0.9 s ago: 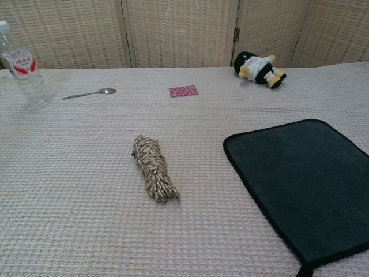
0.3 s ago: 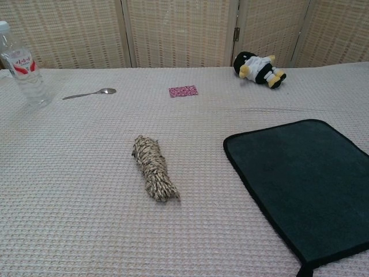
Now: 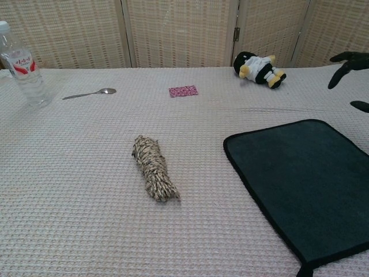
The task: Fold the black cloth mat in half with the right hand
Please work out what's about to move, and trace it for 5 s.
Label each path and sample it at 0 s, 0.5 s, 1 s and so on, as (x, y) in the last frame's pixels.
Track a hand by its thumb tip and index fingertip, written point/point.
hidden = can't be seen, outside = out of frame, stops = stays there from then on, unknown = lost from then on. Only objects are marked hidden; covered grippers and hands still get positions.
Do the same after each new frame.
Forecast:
black cloth mat with yellow underside: (313, 185) (313, 185) (313, 185) (313, 185) (314, 184) (313, 183) (319, 189) (329, 204) (330, 207) (332, 208) (333, 209)
right robot hand: (351, 103)/(329, 88) (278, 110)/(268, 104) (274, 125)/(266, 120) (277, 132)/(268, 126) (287, 134)/(280, 127) (281, 129)/(278, 123) (318, 150)/(312, 143) (349, 190)/(344, 182) (363, 209)/(358, 201) (368, 220)/(366, 213) (368, 227)/(368, 219)

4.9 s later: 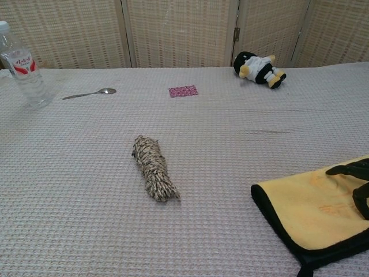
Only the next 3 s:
right robot hand: (368, 226)/(368, 220) (368, 230)/(368, 216) (362, 233)/(339, 219) (331, 241)/(313, 233) (312, 261)/(302, 255) (339, 216)/(335, 207) (368, 167)/(368, 154)

